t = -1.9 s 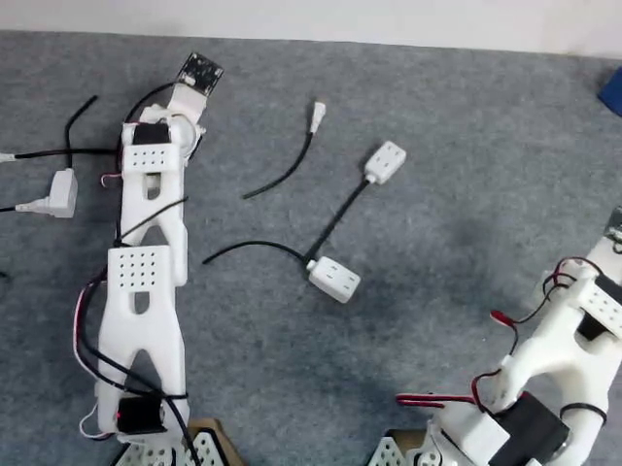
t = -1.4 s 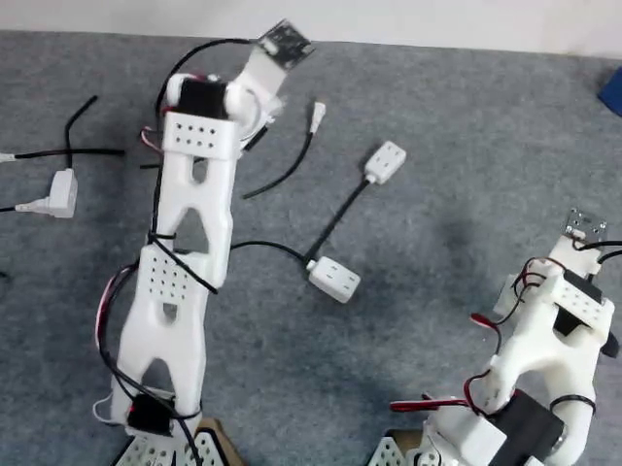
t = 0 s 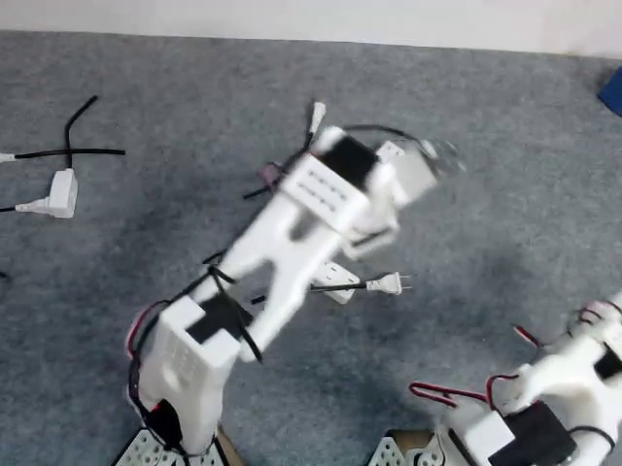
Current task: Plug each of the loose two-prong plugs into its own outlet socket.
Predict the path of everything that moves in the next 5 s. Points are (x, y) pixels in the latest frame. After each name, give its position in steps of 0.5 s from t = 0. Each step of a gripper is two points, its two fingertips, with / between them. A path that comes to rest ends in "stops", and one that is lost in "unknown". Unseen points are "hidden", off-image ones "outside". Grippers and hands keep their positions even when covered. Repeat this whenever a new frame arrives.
white two-prong plug with black cord: (340, 288) (340, 288) (340, 288) (340, 288) (340, 288) (340, 288) (340, 288) (340, 288) (362, 294) (350, 319) (350, 319)
left gripper: (348, 225)/(367, 272) (215, 170)/(247, 215) (141, 157)/(179, 204) (139, 168)/(178, 216) (142, 172)/(181, 221) (148, 174)/(186, 223) (153, 175)/(189, 224) (153, 175)/(189, 224) (154, 175)/(190, 224) stops
right gripper: (569, 335)/(620, 393) (438, 301)/(478, 279) (363, 315)/(398, 264) (360, 330)/(399, 278) (379, 328)/(392, 271) (382, 323)/(388, 264) (379, 315)/(383, 264) (375, 296)/(377, 277) (363, 303)/(371, 287) (367, 330)/(374, 316) (368, 332)/(376, 318)

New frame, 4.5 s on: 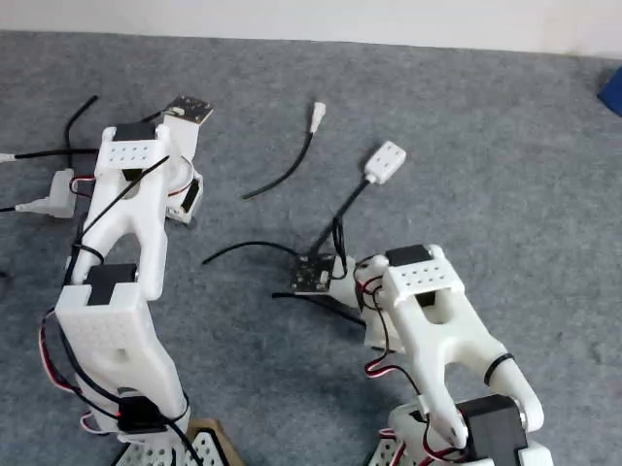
white two-prong plug with black cord: (350, 319) (350, 319) (351, 319) (353, 296) (358, 236) (363, 177) (337, 177) (303, 191) (269, 206) (269, 213) (268, 220)
left gripper: (155, 179)/(192, 228) (155, 179)/(192, 228) (155, 179)/(192, 228) (153, 169)/(195, 217) (148, 146)/(201, 189) (142, 123)/(208, 161) (155, 151)/(225, 190) (172, 191)/(245, 233) (190, 232)/(265, 276) (196, 230)/(269, 277) (202, 229)/(273, 277)
right gripper: (367, 330)/(374, 316) (368, 332)/(376, 318) (369, 334)/(377, 321) (368, 317)/(377, 306) (363, 274)/(375, 267) (359, 230)/(374, 227) (332, 232)/(348, 230) (301, 246)/(316, 243) (269, 260)/(284, 256) stops

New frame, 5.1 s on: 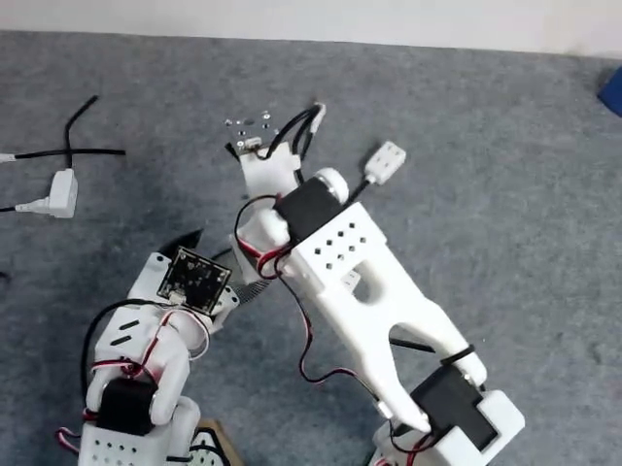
white two-prong plug with black cord: (268, 221) hidden (324, 309) hidden hidden hidden hidden hidden hidden hidden (328, 359)
left gripper: (203, 228)/(274, 278) (193, 235)/(265, 280) (187, 234)/(262, 275) (165, 234)/(245, 267) (144, 235)/(228, 259) (126, 235)/(214, 253) (126, 234)/(213, 254) (126, 234)/(213, 254) (124, 229)/(213, 251) (112, 212)/(214, 237) (119, 203)/(224, 238)
right gripper: (268, 260)/(283, 254) (291, 263)/(307, 257) (328, 277)/(348, 270) (320, 296)/(341, 282) (313, 315)/(334, 293) (307, 331)/(328, 304) (308, 333)/(325, 311) (309, 336)/(321, 319) (307, 336)/(317, 322) (296, 325)/(307, 313) (288, 318)/(300, 306)

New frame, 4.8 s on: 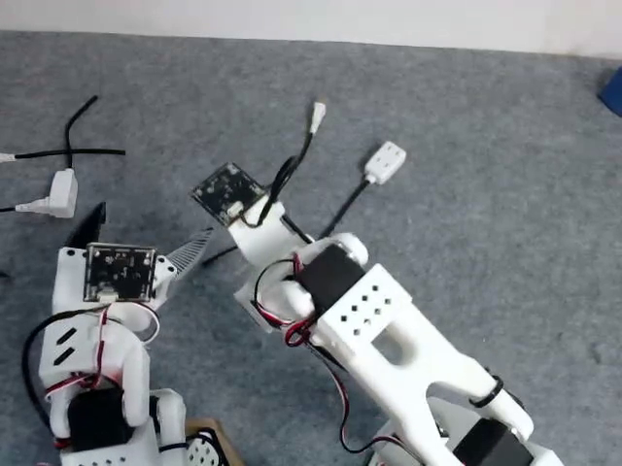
white two-prong plug with black cord: (328, 357) (328, 361) hidden hidden hidden hidden hidden (358, 270) (361, 265) (372, 256) (364, 252)
left gripper: (105, 201)/(214, 228) (139, 205)/(238, 252) (149, 211)/(245, 251) (158, 234)/(245, 276) (151, 231)/(242, 266) (161, 231)/(248, 272) (150, 239)/(239, 274) (122, 250)/(217, 269) (118, 256)/(214, 273) stops
right gripper: (290, 318)/(301, 307) (286, 317)/(297, 305) (287, 299)/(300, 289) (288, 294)/(301, 284) (295, 287)/(308, 277) (292, 305)/(304, 294) (298, 299)/(310, 289) (311, 273)/(325, 265) (320, 266)/(334, 259) (333, 258)/(347, 251) (329, 260)/(344, 253)

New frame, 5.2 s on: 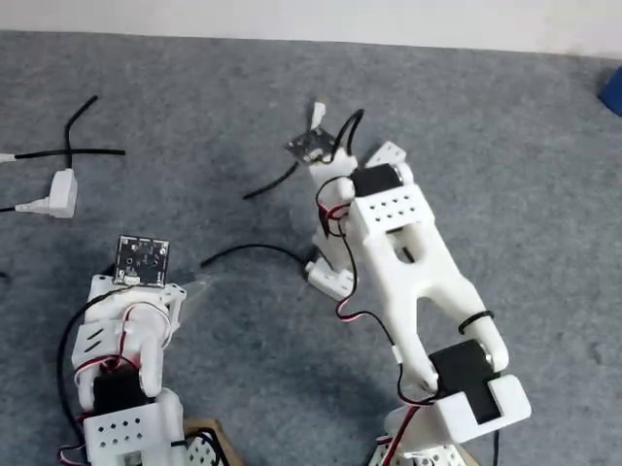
white two-prong plug with black cord: (360, 250) (358, 250) (350, 253) (352, 252) (358, 251) (359, 251) (357, 254) (350, 256) (346, 255) hidden (346, 254)
left gripper: (121, 260)/(215, 278) (121, 260)/(215, 278) (121, 260)/(215, 278) (121, 260)/(215, 278) (121, 260)/(215, 278) (121, 260)/(215, 278) (121, 260)/(215, 278) (121, 260)/(215, 278) (121, 260)/(215, 278) (121, 260)/(215, 278) (136, 263)/(229, 291)
right gripper: (327, 261)/(341, 254) (323, 260)/(338, 253) (313, 265)/(328, 257) (316, 264)/(331, 256) (324, 264)/(338, 256) (326, 264)/(340, 256) (323, 267)/(338, 260) (316, 271)/(330, 263) (313, 273)/(328, 265) (314, 275)/(331, 267) (350, 208)/(383, 198)

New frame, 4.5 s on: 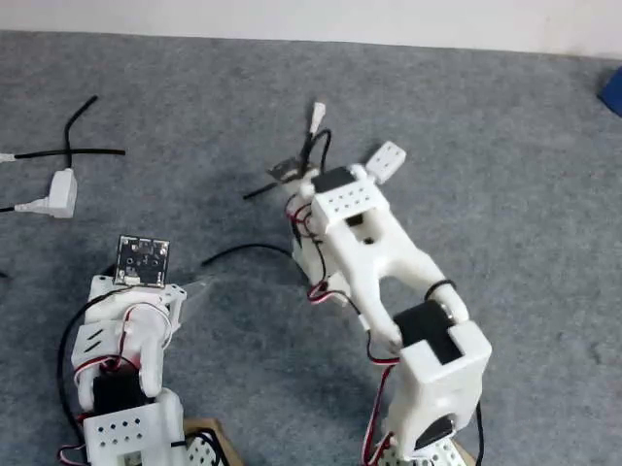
white two-prong plug with black cord: hidden (346, 254) (346, 254) (346, 254) (348, 250) (350, 241) (356, 244) (356, 244) (287, 193) (218, 142) (163, 102)
white outlet socket with curved black cord: (304, 273) (305, 273) (305, 273) (305, 273) (305, 273) (305, 272) (305, 272) (305, 272) (248, 216) (191, 159) (146, 115)
left gripper: (121, 260)/(215, 278) (136, 263)/(229, 291) (183, 259)/(263, 313) (272, 246)/(320, 312) (321, 254)/(352, 314) (315, 258)/(328, 283) (321, 262)/(331, 295) (322, 262)/(336, 302) (259, 208)/(272, 241) (197, 154)/(209, 181) (147, 111)/(157, 132)
right gripper: (314, 275)/(331, 267) (350, 208)/(383, 198) (487, 198)/(522, 204) (493, 253)/(524, 262) (484, 267)/(515, 277) (468, 272)/(505, 279) (461, 277)/(500, 282) (459, 282)/(498, 287) (458, 284)/(497, 289) stops

